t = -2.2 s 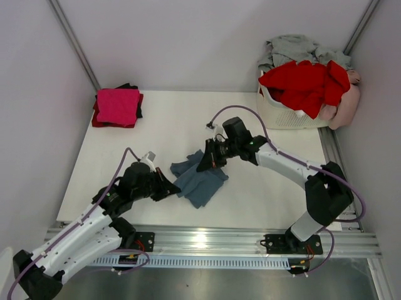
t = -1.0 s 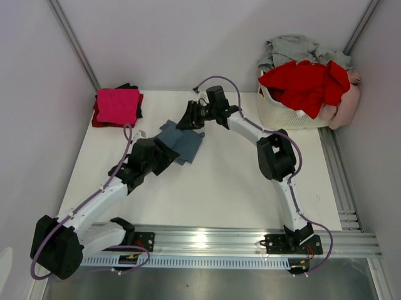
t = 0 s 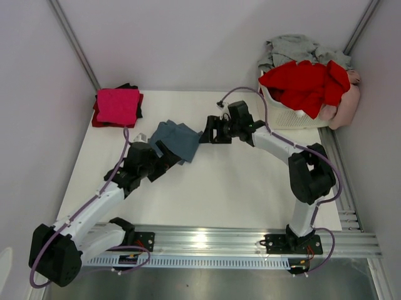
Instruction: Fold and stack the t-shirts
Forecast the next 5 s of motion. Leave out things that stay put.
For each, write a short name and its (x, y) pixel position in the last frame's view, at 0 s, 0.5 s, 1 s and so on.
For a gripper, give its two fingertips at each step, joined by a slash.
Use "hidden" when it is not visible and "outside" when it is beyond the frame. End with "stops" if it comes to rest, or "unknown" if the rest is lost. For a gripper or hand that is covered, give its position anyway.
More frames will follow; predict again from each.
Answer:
blue-gray t-shirt: (176, 142) (176, 142) (174, 141) (155, 134) (156, 135) (167, 144) (178, 154) (189, 163) (188, 162) (188, 161) (185, 157)
robot's left gripper: (165, 170)/(179, 158) (159, 170)/(175, 160) (155, 170)/(172, 161) (152, 166)/(169, 158) (148, 164)/(165, 155) (150, 164)/(167, 156) (179, 169)/(191, 163) (199, 149)/(200, 149) (196, 156)/(196, 156) (192, 157)/(192, 157) (187, 156)/(187, 156)
robot's right gripper: (200, 142)/(212, 142) (203, 154)/(215, 158) (197, 144)/(200, 153) (164, 138)/(170, 144) (172, 154)/(172, 154) (199, 173)/(199, 173) (206, 161)/(220, 160) (210, 151)/(210, 151) (201, 150)/(201, 150) (197, 156)/(197, 156) (196, 156)/(196, 156)

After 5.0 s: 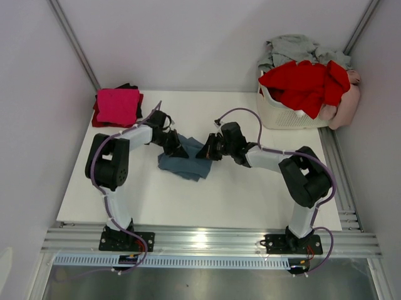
blue-gray t-shirt: (185, 157) (182, 154) (188, 165) (196, 180) (199, 184) (199, 184) (199, 185) (202, 188) (206, 195) (206, 202) (206, 202)
robot's left gripper: (188, 157)/(188, 157) (185, 153)/(185, 153) (184, 164)/(184, 164) (202, 185)/(202, 185) (194, 162)/(197, 161) (168, 170)/(183, 163) (163, 181)/(181, 175) (172, 183)/(188, 178) (180, 198)/(195, 194) (176, 205)/(190, 201) (174, 205)/(186, 201)
robot's right gripper: (196, 157)/(196, 157) (195, 156)/(195, 156) (193, 152)/(193, 152) (193, 152)/(193, 152) (194, 152)/(194, 152) (199, 160)/(206, 160) (213, 171)/(223, 171) (220, 184)/(231, 186) (218, 192)/(230, 194) (216, 196)/(228, 198) (215, 196)/(227, 198)

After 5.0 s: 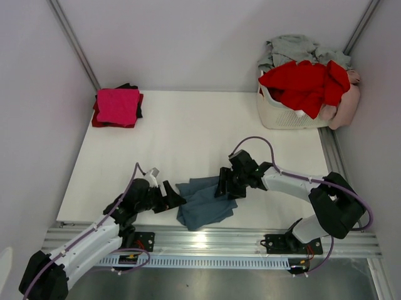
blue-gray t-shirt: (206, 202) (207, 203) (211, 204) (216, 205) (211, 203) (189, 176) (177, 141) (167, 104) (129, 101) (115, 104) (116, 109)
robot's left gripper: (173, 205)/(185, 201) (175, 197)/(186, 194) (180, 207)/(193, 205) (203, 207)/(218, 208) (204, 211)/(212, 211) (183, 185)/(191, 184) (177, 145)/(186, 143) (166, 102)/(175, 100) (107, 99)/(115, 94) (112, 104)/(119, 99) (114, 112)/(120, 106)
robot's right gripper: (215, 196)/(227, 198) (215, 197)/(227, 198) (215, 197)/(227, 198) (217, 197)/(229, 198) (222, 193)/(235, 194) (236, 172)/(249, 175) (239, 173)/(252, 175) (240, 174)/(253, 177) (238, 176)/(251, 179) (234, 178)/(247, 181) (230, 176)/(243, 179)

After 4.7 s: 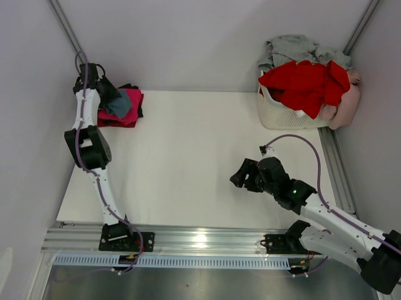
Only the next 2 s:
blue-gray t-shirt: (117, 103) (115, 112) (113, 117) (112, 119) (113, 121)
robot's left gripper: (114, 102)/(120, 97) (117, 120)/(123, 113) (114, 123)/(126, 111) (109, 110)/(121, 97) (118, 133)/(130, 120)

